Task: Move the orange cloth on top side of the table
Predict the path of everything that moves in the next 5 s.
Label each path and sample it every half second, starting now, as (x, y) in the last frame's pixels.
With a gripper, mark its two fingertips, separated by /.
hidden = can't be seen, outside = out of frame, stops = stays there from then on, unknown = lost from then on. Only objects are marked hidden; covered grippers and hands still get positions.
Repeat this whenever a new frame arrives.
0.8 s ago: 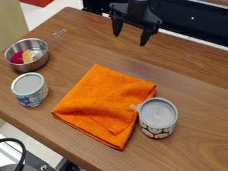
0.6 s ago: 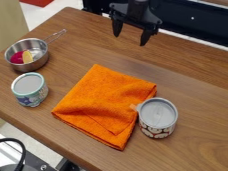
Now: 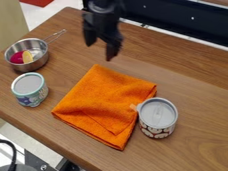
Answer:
orange cloth: (106, 105) (106, 105) (106, 105) (106, 105) (106, 105) (106, 105) (113, 94) (121, 77) (124, 73) (126, 71) (127, 70)
black robot gripper: (88, 46)/(108, 61) (59, 59)/(76, 74) (65, 77)/(82, 92) (70, 85)/(88, 100) (82, 90)/(94, 99) (97, 97)/(101, 99) (107, 88)/(110, 89) (117, 71)/(120, 72) (121, 60)/(123, 60) (122, 50)/(125, 51) (123, 41)/(126, 42)

